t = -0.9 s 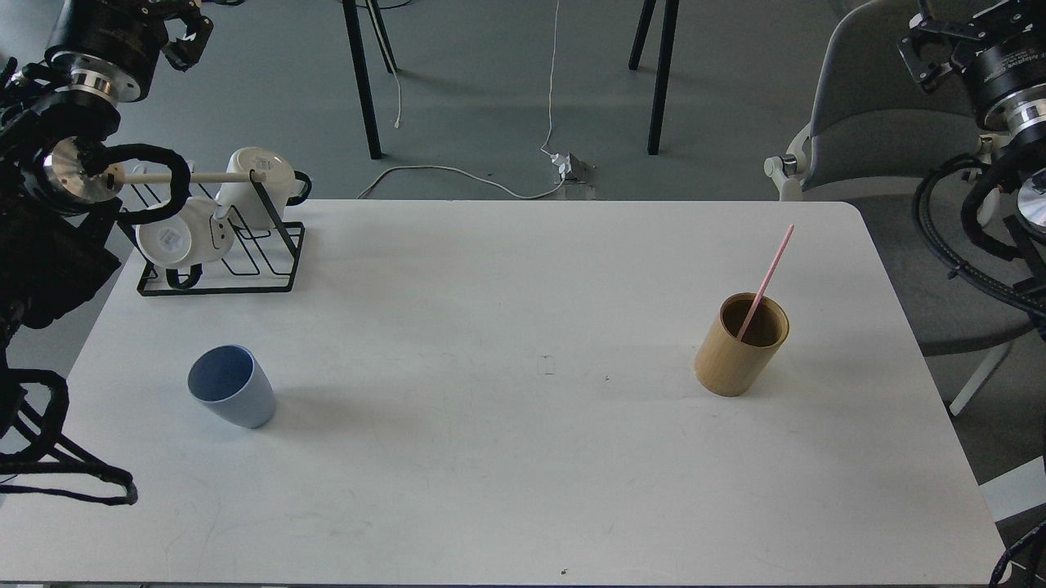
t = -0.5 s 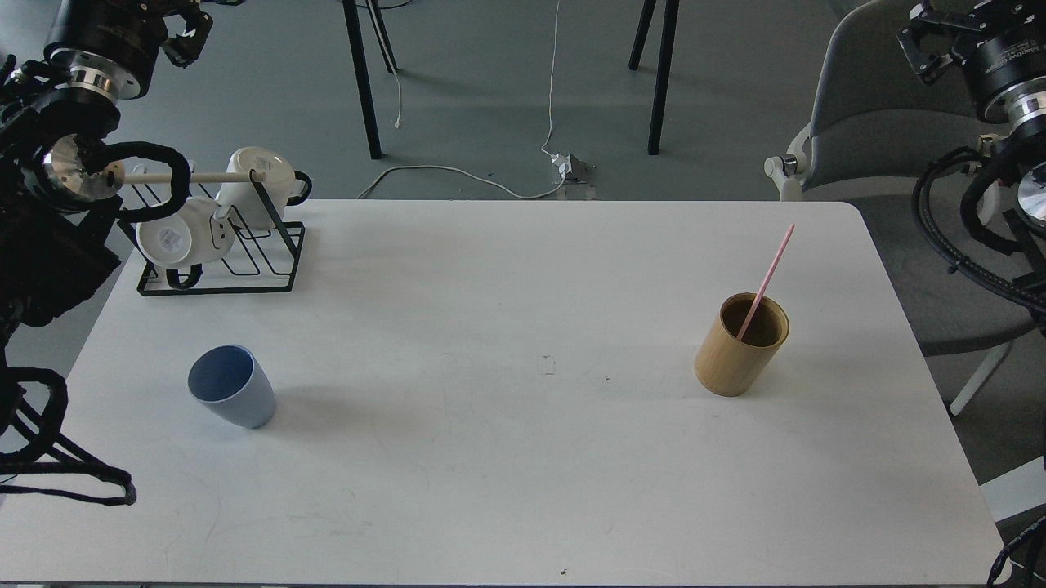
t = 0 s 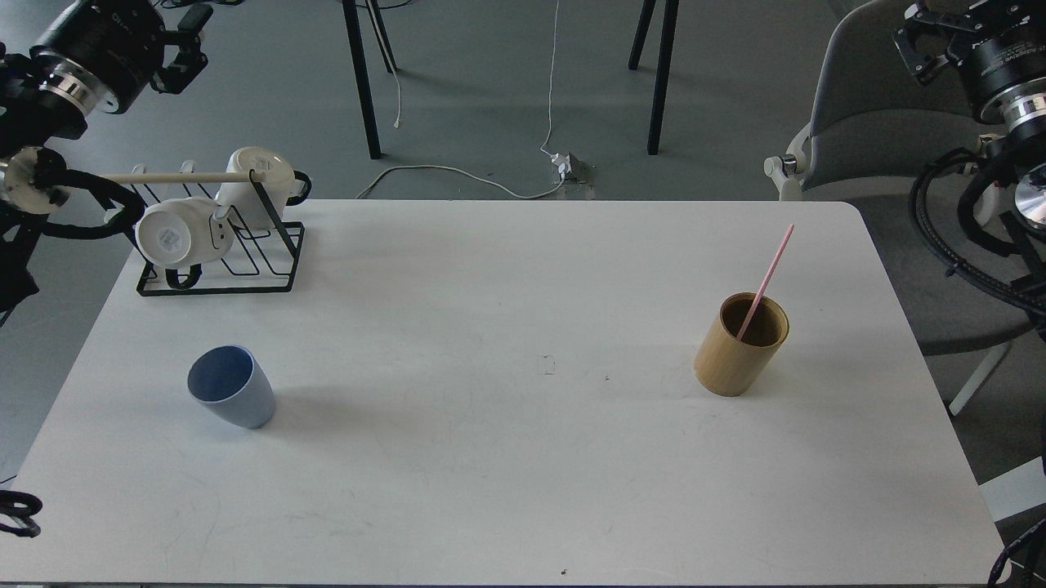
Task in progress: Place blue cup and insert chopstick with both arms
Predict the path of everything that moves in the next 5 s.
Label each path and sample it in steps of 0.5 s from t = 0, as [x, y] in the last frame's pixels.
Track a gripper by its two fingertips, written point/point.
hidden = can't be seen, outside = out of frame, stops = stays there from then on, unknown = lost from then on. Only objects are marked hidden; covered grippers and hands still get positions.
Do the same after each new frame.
blue cup: [232, 387] [232, 387] [232, 387] [233, 387] [235, 382] [340, 293] [569, 345] [529, 359] [523, 367] [533, 377] [533, 377]
robot's left gripper: outside/[205, 2] [289, 106]/[260, 137] [219, 311]/[169, 299] [224, 370]/[185, 360] [212, 372]/[207, 371] [320, 252]/[320, 252] [561, 315]/[561, 315] [527, 334]/[527, 334] [523, 346]/[520, 341] [529, 327]/[520, 314] [541, 22]/[519, 61]
robot's right gripper: outside outside/[917, 14] outside/[919, 31] outside/[917, 32] outside/[928, 31] outside/[997, 11] outside outside outside outside outside/[993, 40]

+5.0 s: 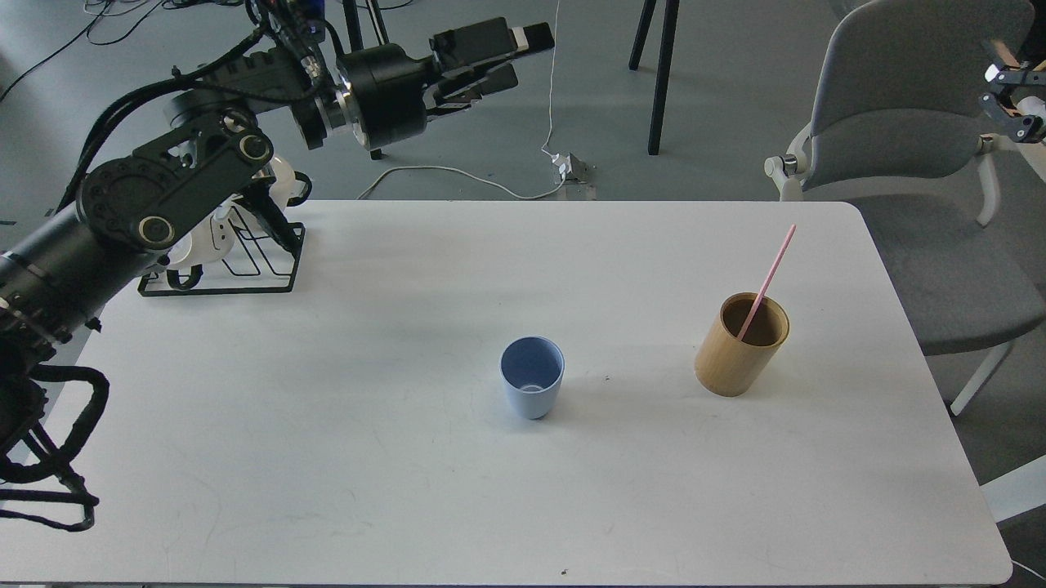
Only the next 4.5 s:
pink chopstick: [758, 297] [758, 297] [758, 297] [757, 296] [768, 262] [687, 148] [583, 221] [544, 294] [539, 317] [536, 330]
robot's left gripper: [541, 22]/[519, 61] outside/[416, 40] [226, 25]/[301, 80] [221, 13]/[299, 68] [214, 9]/[292, 64] [190, 2]/[270, 59] outside/[261, 55] stops
robot's right gripper: outside/[993, 40] [896, 86]/[901, 144] [782, 232]/[824, 241] [742, 267]/[784, 266] [756, 243]/[801, 239] [708, 32]/[755, 32] [536, 217]/[579, 211] [523, 265]/[565, 257] [518, 278]/[559, 270] [625, 86]/[658, 112]

